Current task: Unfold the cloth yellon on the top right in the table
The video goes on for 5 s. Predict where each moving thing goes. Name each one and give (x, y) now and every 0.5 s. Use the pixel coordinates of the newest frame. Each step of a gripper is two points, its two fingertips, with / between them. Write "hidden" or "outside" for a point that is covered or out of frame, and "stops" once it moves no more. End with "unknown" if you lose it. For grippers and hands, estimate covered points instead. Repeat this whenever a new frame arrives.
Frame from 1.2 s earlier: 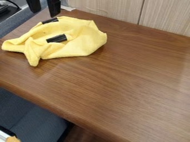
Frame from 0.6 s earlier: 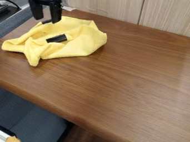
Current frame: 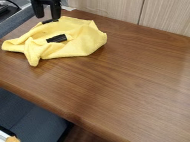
yellow cloth: (58, 40) (58, 40) (58, 40) (58, 40) (58, 40) (58, 38) (58, 40) (58, 44) stops
black robot gripper: (41, 17)/(55, 20) (39, 17)/(54, 21) (39, 24)/(53, 24) (40, 23)/(46, 24) (40, 23)/(44, 25) (46, 20)/(50, 23) (52, 25)/(56, 28) (55, 40)/(58, 43) (55, 49)/(59, 53) (56, 46)/(63, 53) (55, 40)/(66, 51)

